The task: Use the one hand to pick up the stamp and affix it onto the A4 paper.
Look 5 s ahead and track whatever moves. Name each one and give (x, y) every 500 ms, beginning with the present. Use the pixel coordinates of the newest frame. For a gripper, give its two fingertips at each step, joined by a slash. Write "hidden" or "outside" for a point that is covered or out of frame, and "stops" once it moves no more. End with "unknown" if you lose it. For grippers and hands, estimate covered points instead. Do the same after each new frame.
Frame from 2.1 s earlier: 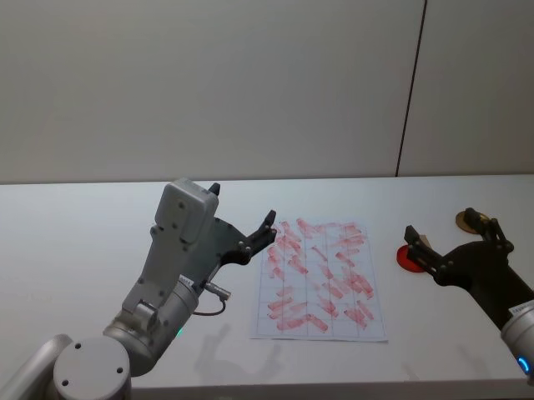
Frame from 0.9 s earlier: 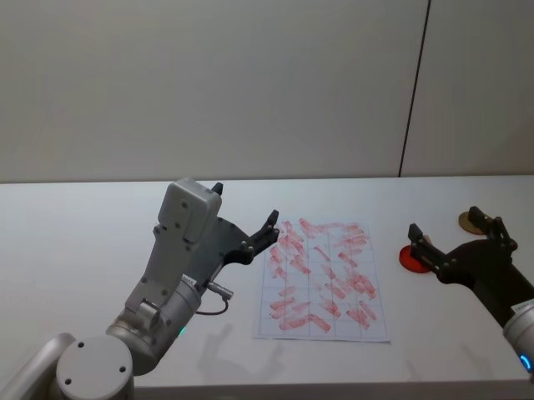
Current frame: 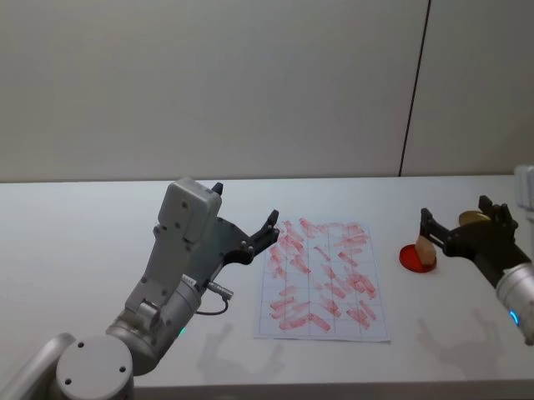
wooden stamp: (426, 250) (426, 250) (426, 250) (426, 250) (426, 250) (426, 250) (426, 250) (428, 252) (430, 250) (426, 230) (406, 203)
robot's right gripper: (422, 215)/(476, 202) (430, 216)/(481, 208) (430, 225)/(479, 220) (427, 237)/(474, 233) (417, 241)/(462, 237) (405, 244)/(445, 240) (410, 247)/(430, 244) (422, 251)/(432, 250) (425, 253)/(435, 252) (420, 226)/(430, 226) (403, 195)/(413, 194)

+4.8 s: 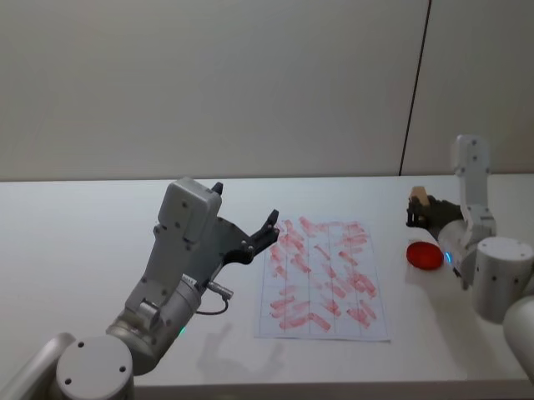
wooden stamp: (419, 202) (386, 205) (358, 241) (355, 266) (353, 281) (353, 291) (354, 294) (356, 295) (357, 293) (358, 276) (360, 223)
A4 paper with red marks: (320, 277) (320, 277) (320, 277) (320, 277) (320, 277) (320, 277) (322, 278) (324, 279) (327, 276) (328, 270) (326, 270)
robot's right gripper: (412, 201)/(423, 200) (381, 206)/(392, 204) (353, 243)/(363, 239) (349, 269)/(360, 266) (348, 284)/(358, 280) (345, 294)/(355, 290) (347, 299)/(356, 295) (350, 304)/(359, 301) (351, 304)/(361, 302) (352, 288)/(362, 286) (350, 225)/(361, 223)

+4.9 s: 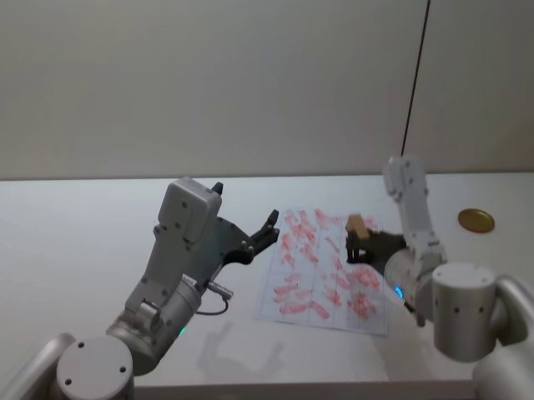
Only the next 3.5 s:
wooden stamp: (356, 232) (376, 188) (412, 194) (433, 217) (432, 234) (432, 248) (436, 249) (436, 249)
robot's right gripper: (349, 235)/(359, 233) (372, 193)/(383, 191) (407, 200)/(418, 198) (425, 221)/(436, 219) (428, 235)/(439, 233) (417, 245)/(434, 243) (404, 237)/(441, 232) (403, 200)/(447, 195)

